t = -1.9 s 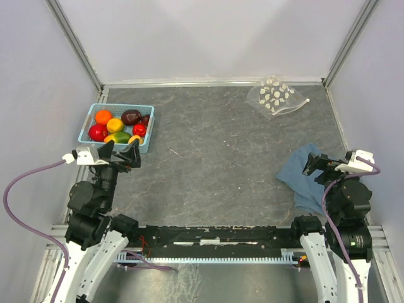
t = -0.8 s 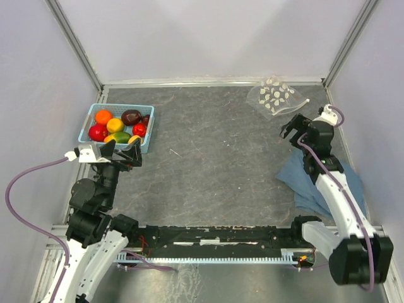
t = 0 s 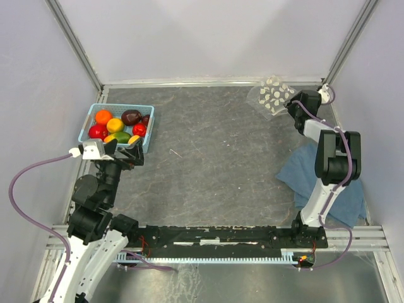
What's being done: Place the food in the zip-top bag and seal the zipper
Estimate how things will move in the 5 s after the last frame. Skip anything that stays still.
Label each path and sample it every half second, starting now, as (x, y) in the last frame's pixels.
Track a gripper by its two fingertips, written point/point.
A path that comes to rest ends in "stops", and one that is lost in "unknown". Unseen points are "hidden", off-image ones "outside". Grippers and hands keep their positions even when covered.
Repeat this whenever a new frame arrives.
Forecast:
clear dotted zip-top bag: (275, 98) (275, 98) (275, 98) (271, 101) (274, 103) (269, 114) (252, 132) (240, 141) (231, 146) (227, 148) (224, 149)
robot's left gripper: (118, 138)/(141, 137) (120, 137)/(143, 137) (121, 137)/(143, 137) (124, 137)/(146, 137) (137, 133)/(159, 136) (152, 137)/(169, 137) (168, 150)/(180, 146) (177, 153)/(185, 148) (189, 156)/(196, 151) (194, 153)/(200, 149) (198, 150)/(203, 147)
robot's right gripper: (287, 102)/(294, 110) (289, 101)/(295, 108) (288, 106)/(293, 112) (289, 107)/(289, 107) (283, 93)/(283, 93) (273, 101)/(273, 101) (243, 134)/(243, 134) (224, 150)/(224, 150) (213, 155)/(213, 155) (209, 158)/(209, 158) (208, 160)/(208, 160)

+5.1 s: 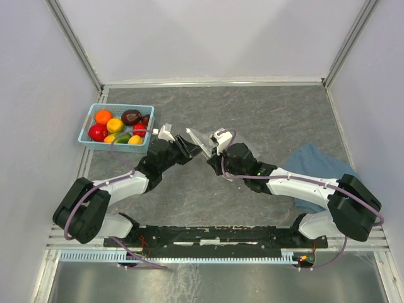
clear dotted zip-top bag: (224, 150) (220, 151) (218, 152) (216, 154) (216, 154) (216, 155) (215, 155) (214, 156) (212, 154) stops
robot's left gripper: (199, 150)/(203, 148) (205, 149)/(205, 149) (204, 146)/(204, 146) (204, 149)/(204, 149) (204, 150)/(204, 150) (202, 154)/(202, 154) (198, 157)/(198, 157) (199, 156)/(199, 156) (201, 148)/(201, 148) (199, 151)/(199, 151) (196, 154)/(196, 154)
robot's right gripper: (207, 161)/(207, 161) (207, 163)/(207, 163) (206, 162)/(214, 154) (206, 162)/(219, 150) (208, 162)/(222, 150) (217, 153)/(230, 144) (221, 151)/(235, 142) (213, 150)/(228, 140) (209, 150)/(225, 139) (219, 146)/(227, 140) (223, 144)/(223, 144)

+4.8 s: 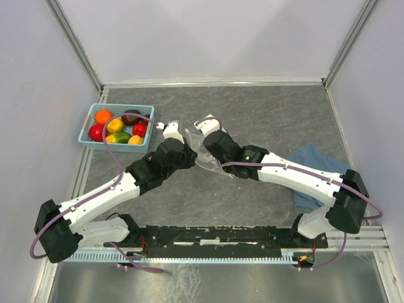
clear dotted zip-top bag: (211, 152) (210, 153) (210, 153) (213, 152) (215, 152) (217, 152) (217, 150) (221, 148) (225, 142) (226, 137) (225, 137)
robot's left gripper: (196, 154)/(196, 154) (196, 155)/(203, 154) (198, 156)/(202, 155) (195, 160)/(195, 160) (203, 157)/(203, 157) (204, 158)/(204, 158) (200, 156)/(200, 156) (202, 149)/(212, 148) (193, 145)/(209, 143) (154, 143)/(170, 135) (125, 129)/(143, 119)
robot's right gripper: (222, 144)/(225, 142) (218, 146)/(218, 146) (216, 147)/(216, 147) (237, 137)/(237, 137) (232, 140)/(234, 139) (228, 142)/(231, 140) (241, 137)/(241, 137) (238, 135)/(238, 135) (238, 131)/(238, 131) (242, 126)/(242, 126) (239, 127)/(239, 127)

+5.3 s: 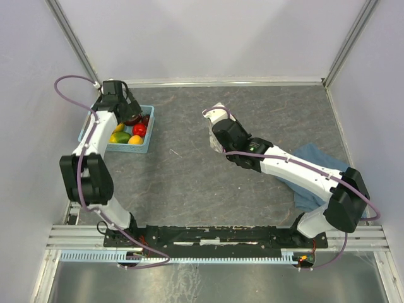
dark maroon fruit: (131, 117) (131, 117) (131, 117) (131, 117) (130, 119) (130, 120) (130, 121) (131, 121) (131, 121) (133, 121) (139, 121)
robot's left gripper: (120, 122)/(137, 112) (122, 120)/(139, 112) (123, 124)/(140, 117) (124, 122)/(139, 117) (124, 121)/(134, 116) (120, 121)/(136, 112) (123, 126)/(136, 116) (124, 127)/(137, 117) (124, 129)/(138, 119) (124, 129)/(135, 119) (123, 122)/(136, 112)
robot's right gripper: (239, 127)/(239, 127) (236, 128)/(236, 128) (235, 128)/(235, 128) (235, 129)/(235, 129) (234, 130)/(234, 130) (233, 130)/(233, 130) (232, 131)/(232, 131) (231, 133)/(231, 133) (230, 134)/(230, 134) stops

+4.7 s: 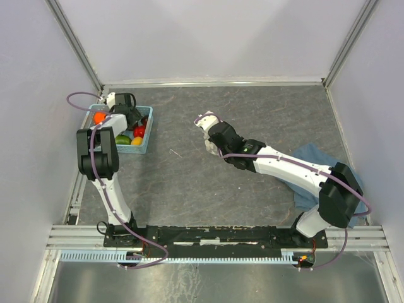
clear dotted zip-top bag: (220, 140) (220, 144) (218, 147) (213, 150) (211, 152) (208, 153) (206, 153) stops
dark maroon fruit: (133, 121) (142, 122) (154, 129) (169, 141) (182, 145) (190, 149) (188, 153) (187, 153) (186, 153) (188, 155) (193, 157)
robot's left gripper: (122, 129)/(135, 119) (128, 120)/(142, 110) (150, 131)/(165, 122) (164, 138)/(177, 132) (184, 146)/(196, 142) (188, 149)/(200, 144) (182, 155)/(196, 148) (181, 154)/(197, 148) (175, 152)/(192, 147) (174, 151)/(193, 146) (170, 149)/(189, 143)
robot's right gripper: (229, 135)/(229, 135) (228, 137)/(228, 137) (225, 138)/(225, 138) (215, 143)/(215, 143) (211, 147)/(211, 147) (207, 147)/(207, 147) (202, 145)/(202, 145) (200, 148)/(200, 148) (197, 150)/(197, 150) (197, 151)/(197, 151) (200, 148)/(200, 148)

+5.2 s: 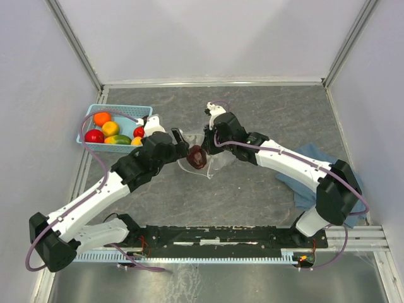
clear dotted zip-top bag: (205, 154) (205, 152) (204, 147) (206, 138) (210, 132) (210, 136) (209, 140) (215, 139) (221, 138) stops
dark maroon fruit: (196, 157) (200, 158) (204, 156) (210, 149) (218, 144) (213, 151) (208, 155) (217, 153) (227, 151) (225, 151) (223, 150)
robot's left gripper: (168, 150)/(187, 144) (175, 159)/(186, 156) (186, 145)/(186, 145) (188, 137)/(188, 137) (194, 131)/(194, 131) (196, 132)/(196, 132) (199, 132)/(199, 132) (191, 135)/(205, 136) (204, 148)/(220, 148) (208, 151)/(224, 151) (205, 147)/(205, 147)
robot's right gripper: (201, 147)/(201, 147) (201, 147)/(201, 147) (206, 145)/(207, 145) (217, 133)/(217, 133) (227, 125)/(227, 125) (224, 131)/(227, 129) (214, 130)/(219, 128) (223, 125)/(223, 125) (227, 125)/(227, 125) (227, 126)/(227, 126) (230, 127)/(230, 127)

